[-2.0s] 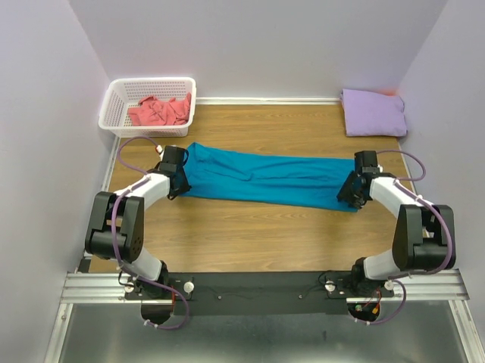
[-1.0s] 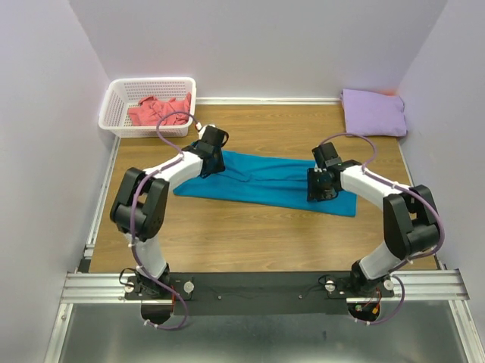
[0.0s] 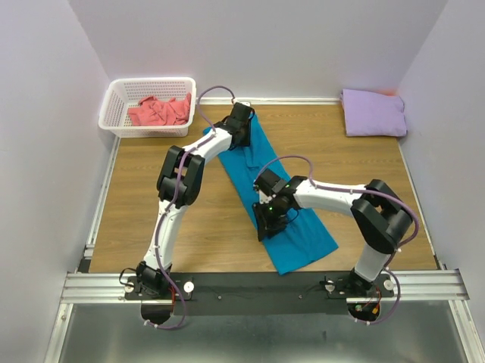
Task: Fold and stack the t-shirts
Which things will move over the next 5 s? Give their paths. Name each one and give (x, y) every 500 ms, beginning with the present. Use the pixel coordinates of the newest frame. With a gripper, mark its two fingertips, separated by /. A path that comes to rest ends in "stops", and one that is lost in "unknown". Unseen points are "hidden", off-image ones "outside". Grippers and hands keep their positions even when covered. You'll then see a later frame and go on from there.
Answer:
robot's left gripper: (238, 142)/(244, 143) (239, 139)/(250, 141) (238, 132)/(250, 133) (229, 134)/(241, 135) (221, 147)/(233, 147) (219, 154)/(231, 155) (222, 155)/(232, 155) (225, 161)/(235, 162) (240, 187)/(249, 189) (248, 199)/(255, 201) (249, 202)/(255, 203)
robot's right gripper: (260, 238)/(268, 237) (275, 202)/(281, 200) (279, 205)/(283, 203) (280, 206)/(281, 205) (280, 206)/(280, 206) (277, 209)/(277, 209) (271, 205)/(276, 202) (269, 188)/(272, 188) (255, 178)/(258, 177) (254, 177)/(256, 177) (256, 174)/(258, 174)

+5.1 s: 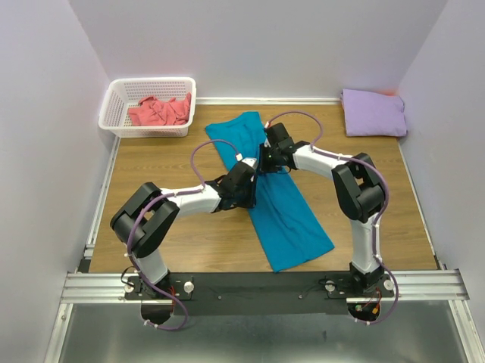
teal t-shirt: (270, 192) (270, 192) (270, 192) (270, 192) (270, 192) (268, 191) (267, 190) (261, 189) (261, 189) (258, 187) (254, 186)
robot's left gripper: (250, 202)/(255, 203) (249, 202)/(255, 203) (249, 203)/(254, 204) (248, 203)/(254, 204) (248, 204)/(254, 205) (249, 205)/(254, 206) (248, 204)/(253, 205) (234, 187)/(243, 189) (236, 137)/(243, 138) (242, 139)/(248, 140) (236, 136)/(249, 139)
robot's right gripper: (257, 172)/(259, 172) (256, 173)/(256, 173) (254, 174)/(255, 174) (256, 173)/(256, 173) (259, 171)/(259, 171) (261, 171)/(261, 171) (265, 167)/(271, 167) (282, 178)/(292, 178) (281, 203)/(290, 203) (278, 221)/(287, 221) (272, 219)/(284, 219)

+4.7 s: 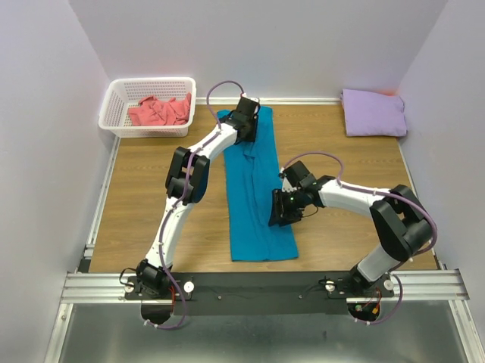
teal t-shirt: (255, 186) (253, 186) (253, 186) (253, 186) (253, 186) (252, 187) (250, 190) (247, 183) (245, 173) stops
robot's left gripper: (243, 137)/(250, 138) (225, 134)/(241, 136) (217, 217)/(233, 220) (225, 242)/(240, 242) (224, 254)/(235, 254) (233, 258)/(237, 258) (237, 283)/(237, 283) (235, 216)/(235, 216) (222, 189)/(222, 189) (220, 177)/(220, 177) (213, 178)/(224, 179)
robot's right gripper: (269, 224)/(279, 224) (279, 216)/(292, 216) (289, 243)/(302, 244) (289, 251)/(297, 251) (293, 251)/(293, 251) (293, 251)/(293, 251) (297, 260)/(297, 260) (281, 199)/(281, 199) (278, 179)/(278, 179) (273, 169)/(273, 169) (270, 171)/(277, 171)

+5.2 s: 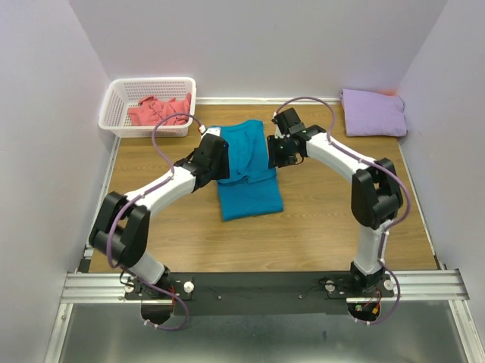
robot's left gripper: (211, 172)/(225, 171) (240, 203)/(243, 204) (242, 207)/(244, 207) (235, 213)/(242, 213) (235, 210)/(238, 210) (228, 229)/(229, 229) (221, 215)/(228, 212) (204, 203)/(224, 194) (189, 194)/(211, 185) (188, 195)/(211, 188) (197, 202)/(220, 197)
robot's right gripper: (269, 168)/(277, 167) (257, 186)/(259, 186) (251, 179)/(254, 178) (247, 150)/(251, 149) (259, 194)/(262, 193) (270, 217)/(272, 217) (253, 206)/(254, 206) (238, 224)/(239, 225) (212, 220)/(213, 220) (212, 223)/(215, 223) (243, 186)/(253, 184)

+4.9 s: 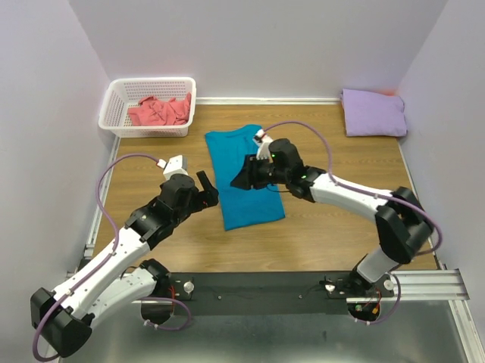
teal t-shirt: (244, 178) (244, 178) (244, 178) (244, 178) (244, 178) (244, 178) (244, 178) (244, 178) (247, 180) (251, 215) (248, 215)
robot's left gripper: (194, 198)/(216, 192) (208, 221)/(230, 217) (211, 222)/(234, 218) (210, 223)/(233, 219) (212, 229)/(231, 227) (224, 228)/(236, 226) (223, 229)/(232, 227) (226, 229)/(232, 227) (232, 227)/(232, 227) (249, 283)/(249, 283) (241, 253)/(241, 253)
robot's right gripper: (231, 185)/(238, 183) (272, 207)/(284, 206) (278, 213)/(288, 213) (281, 216)/(284, 216) (281, 216)/(281, 216) (281, 216)/(281, 216) (281, 216)/(281, 216) (281, 216)/(281, 216) (282, 218)/(282, 218) (301, 251)/(301, 251) (299, 224)/(299, 224)

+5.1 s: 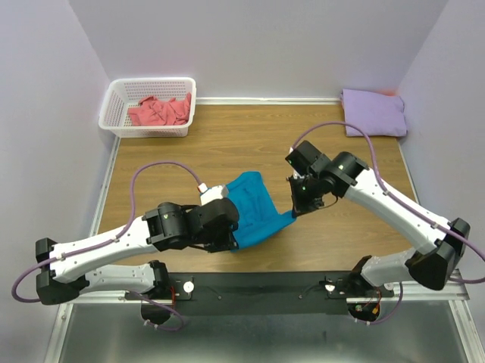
teal t-shirt: (246, 211) (246, 209) (240, 202) stops
robot's left gripper: (237, 246)/(237, 246) (222, 221)/(222, 221) (205, 198)/(205, 198) (193, 194)/(208, 189) (201, 186)/(212, 183) (204, 189)/(209, 187) (209, 165)/(219, 162) (191, 168)/(210, 163) (160, 174)/(182, 168) (148, 176)/(170, 171) (148, 176)/(170, 170)
robot's right gripper: (295, 214)/(295, 214) (276, 189)/(276, 189) (254, 166)/(254, 166) (247, 166)/(256, 163) (254, 159)/(262, 159) (234, 171)/(238, 171) (249, 169)/(253, 170) (247, 197)/(251, 197) (250, 209)/(253, 210) (213, 220)/(217, 220) (204, 208)/(208, 208)

